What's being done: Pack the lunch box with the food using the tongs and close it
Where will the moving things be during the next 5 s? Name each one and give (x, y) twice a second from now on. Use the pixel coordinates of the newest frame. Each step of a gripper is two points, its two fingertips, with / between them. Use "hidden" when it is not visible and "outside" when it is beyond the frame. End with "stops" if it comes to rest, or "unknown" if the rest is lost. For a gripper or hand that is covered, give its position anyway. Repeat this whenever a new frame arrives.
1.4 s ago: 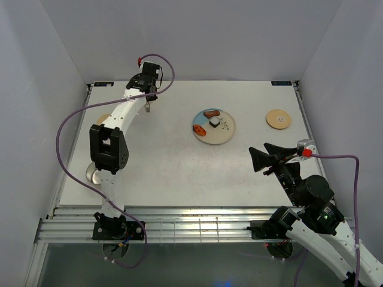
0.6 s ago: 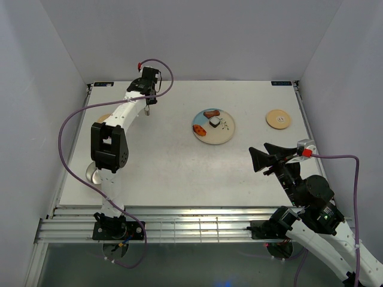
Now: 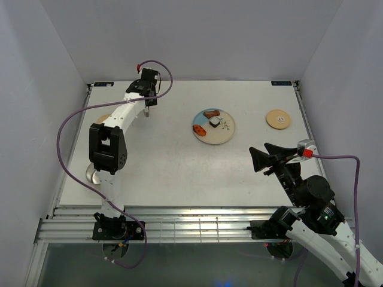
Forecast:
metal tongs: (145, 103) (133, 113) (121, 123) (129, 130) (183, 133) (196, 130) (200, 132) (201, 133) (201, 134) (197, 135) (171, 130)
robot's left gripper: (140, 103)/(149, 102) (127, 104)/(138, 101) (111, 132)/(119, 127) (123, 128)/(130, 125) (184, 127)/(194, 129) (193, 121)/(205, 127) (197, 127)/(208, 133) (197, 127)/(208, 134) (199, 130)/(208, 136) (197, 134)/(203, 137) (171, 126)/(179, 126)

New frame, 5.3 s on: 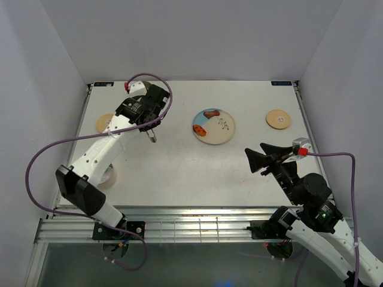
metal tongs: (148, 129) (127, 150) (119, 165) (116, 178) (117, 182) (118, 181) (119, 181) (118, 181) (118, 172) (129, 152) (187, 138)
robot's left gripper: (141, 125)/(149, 122) (120, 149)/(127, 143) (110, 167)/(117, 161) (112, 178)/(118, 172) (112, 180)/(118, 173) (112, 179)/(118, 173) (111, 181)/(118, 173) (109, 181)/(118, 171) (109, 174)/(116, 165) (122, 149)/(132, 144) (181, 133)/(191, 133)

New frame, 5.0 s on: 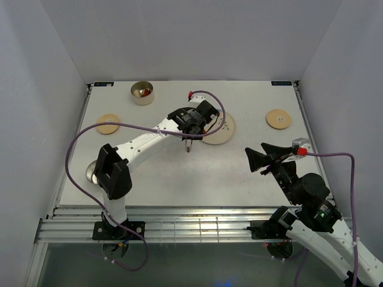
metal tongs: (190, 138) (192, 140) (194, 143) (195, 144) (197, 146) (198, 146) stops
robot's left gripper: (184, 133)/(193, 134) (194, 132)/(204, 134) (190, 141)/(200, 142) (190, 142)/(200, 143) (192, 142)/(202, 144) (194, 141)/(203, 143) (192, 140)/(202, 142) (192, 142)/(202, 145) (193, 140)/(202, 143) (196, 143)/(202, 145) (197, 141)/(202, 143)

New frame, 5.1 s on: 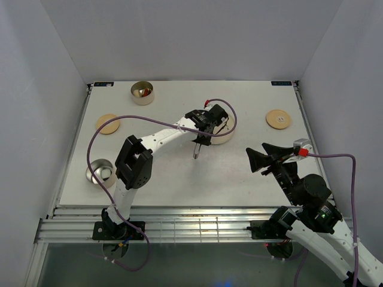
metal tongs: (200, 144) (182, 139) (164, 134) (131, 148) (116, 169) (114, 180) (116, 187) (116, 188) (114, 184) (113, 180) (114, 170)
robot's left gripper: (196, 141)/(202, 142) (193, 135)/(199, 136) (168, 131)/(174, 130) (121, 146)/(125, 141) (105, 165)/(109, 160) (105, 174)/(108, 168) (108, 186)/(111, 180) (109, 186)/(111, 180) (109, 185)/(112, 177) (107, 179)/(111, 171) (106, 170)/(110, 164)

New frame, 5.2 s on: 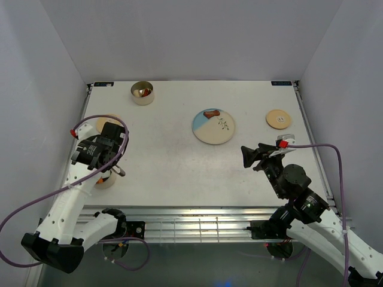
metal tongs: (114, 166) (154, 152) (195, 138) (202, 136) (209, 134) (206, 130) (202, 127) (201, 129) (199, 131) (202, 128) (206, 124)
robot's left gripper: (104, 163)/(110, 158) (128, 138)/(135, 136) (190, 130)/(199, 133) (200, 124)/(210, 130) (201, 126)/(210, 134) (202, 119)/(211, 127) (198, 117)/(207, 125) (198, 121)/(206, 128) (198, 123)/(206, 131) (200, 125)/(208, 132) (203, 117)/(211, 125)
robot's right gripper: (242, 146)/(258, 143) (243, 146)/(259, 143) (246, 146)/(261, 143) (250, 146)/(265, 143) (253, 148)/(268, 144) stops

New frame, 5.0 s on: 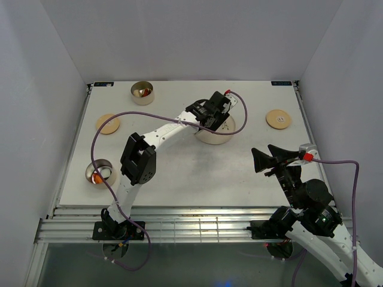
metal tongs: (206, 124) (203, 124) (199, 126) stops
robot's left gripper: (203, 118)/(211, 126) (201, 116)/(209, 124) (197, 120)/(205, 127) (198, 123)/(205, 129) (198, 123)/(204, 129) (198, 124)/(203, 129) (196, 123)/(203, 129) (196, 123)/(205, 130) (198, 122)/(206, 129) stops

